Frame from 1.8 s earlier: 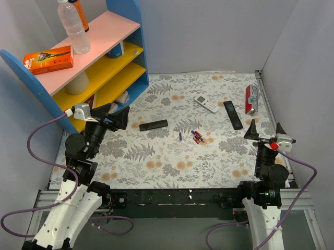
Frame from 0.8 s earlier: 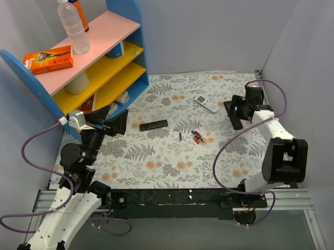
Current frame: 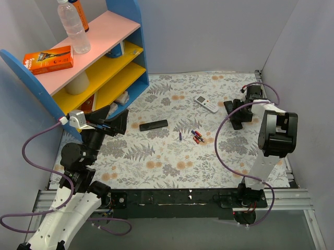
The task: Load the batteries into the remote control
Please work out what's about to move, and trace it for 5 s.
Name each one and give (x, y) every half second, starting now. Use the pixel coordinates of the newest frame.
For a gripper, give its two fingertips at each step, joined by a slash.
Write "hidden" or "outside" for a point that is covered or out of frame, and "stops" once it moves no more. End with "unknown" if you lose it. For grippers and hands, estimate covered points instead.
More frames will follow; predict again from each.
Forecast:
black remote with coloured buttons: (233, 115) (229, 114) (229, 114) (230, 116) (228, 121) (206, 119) (184, 123) (174, 126) (169, 127) (163, 121) (159, 119)
robot's left gripper: (110, 105)/(127, 108) (124, 106)/(139, 107) (131, 112)/(147, 112) (128, 113)/(145, 114) (131, 114)/(147, 116) (146, 115)/(158, 119) (162, 110)/(169, 118) (166, 113)/(170, 124) (167, 117)/(168, 122) (157, 111)/(162, 111) (152, 111)/(157, 109)
robot's right gripper: (231, 120)/(240, 121) (230, 117)/(230, 117) (225, 121)/(238, 121) (222, 116)/(235, 113) (222, 120)/(229, 118) (204, 117)/(210, 114) (177, 126)/(180, 120) (169, 132)/(171, 125) (166, 131)/(167, 125) (163, 131)/(167, 120) (161, 134)/(169, 123)

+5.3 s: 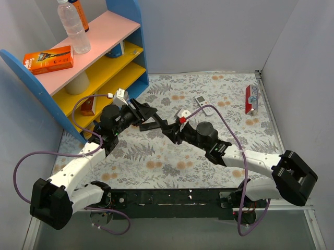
black remote with coloured buttons: (159, 119) (156, 120) (155, 123) (154, 126) (152, 124) (149, 123) (151, 126) (154, 128) stops
robot's left gripper: (151, 112)/(156, 109) (147, 109)/(157, 106) (149, 110)/(156, 119) (156, 118)/(158, 123) (156, 118)/(157, 119) (150, 118)/(151, 118) (152, 121)/(154, 121) (155, 123)/(156, 123) stops
robot's right gripper: (162, 131)/(165, 127) (162, 131)/(164, 129) (163, 133)/(164, 130) (163, 138)/(163, 135) (162, 138)/(162, 132) (163, 131)/(170, 123) (165, 146)/(166, 129) (160, 146)/(157, 128) (161, 149)/(157, 134) (162, 151)/(158, 137) (162, 151)/(158, 137)

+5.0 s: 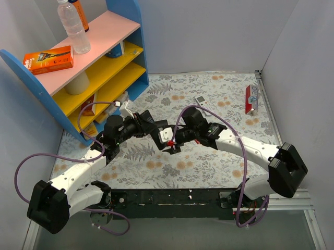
robot's left gripper: (155, 125)/(157, 125) (156, 122)/(157, 122) (156, 123)/(157, 123) (155, 124)/(157, 124) (155, 127)/(157, 127) (157, 127)/(159, 127) (159, 126)/(161, 126) (159, 124)/(161, 124) (158, 121)/(160, 121) (156, 118)/(159, 119) (161, 121)/(163, 122)
robot's right gripper: (162, 151)/(158, 137) (162, 148)/(158, 134) (161, 148)/(158, 133) (161, 149)/(158, 135) (161, 149)/(157, 138) (161, 148)/(159, 139) (162, 145)/(161, 138) (163, 142)/(162, 136) (164, 142)/(163, 138) (171, 154)/(169, 145) (166, 146)/(166, 130)

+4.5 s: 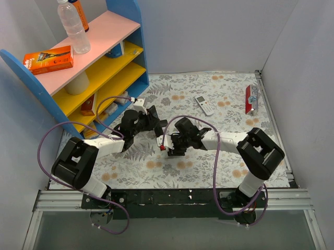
black remote with coloured buttons: (156, 124) (158, 124) (160, 125) (162, 126) stops
robot's left gripper: (157, 119)/(159, 119) (161, 121)/(163, 122) (163, 122)/(165, 122) (163, 122)/(165, 122) (163, 122)/(165, 122) (164, 121)/(166, 122) stops
robot's right gripper: (171, 154)/(169, 145) (166, 146)/(166, 130) (165, 146)/(164, 132) (165, 145)/(164, 132) (165, 145)/(165, 132) (166, 142)/(165, 128) stops

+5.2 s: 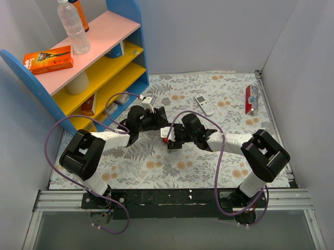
robot's right gripper: (167, 143)/(167, 131) (166, 143)/(166, 131) (166, 138)/(166, 131) (166, 135)/(166, 131) (169, 144)/(169, 141) (171, 148)/(170, 135) (169, 144)/(169, 130) (168, 144)/(168, 130) (167, 142)/(167, 129) (167, 142)/(167, 130) (167, 140)/(167, 127)

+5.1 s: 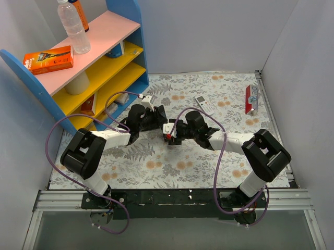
black remote with coloured buttons: (164, 123) (164, 123) (164, 123) (164, 123) (163, 123) (163, 123) (163, 123) (162, 122) (156, 128) (156, 130) (156, 131)
robot's left gripper: (165, 119)/(167, 120) (165, 119)/(167, 120) (165, 119)/(167, 119) (165, 119)/(167, 119) (164, 119)/(166, 119) (164, 119)/(166, 119) (163, 119)/(165, 119) (161, 118)/(163, 118) (157, 124)/(159, 124) (156, 125)/(158, 125) (158, 126)/(159, 126)
robot's right gripper: (166, 139)/(167, 126) (167, 140)/(167, 128) (167, 139)/(167, 128) (167, 140)/(167, 128) (167, 140)/(166, 129) (166, 136)/(165, 130) (166, 136)/(166, 131) (171, 153)/(170, 149) (168, 142)/(176, 129) (161, 143)/(171, 136) (157, 146)/(164, 136)

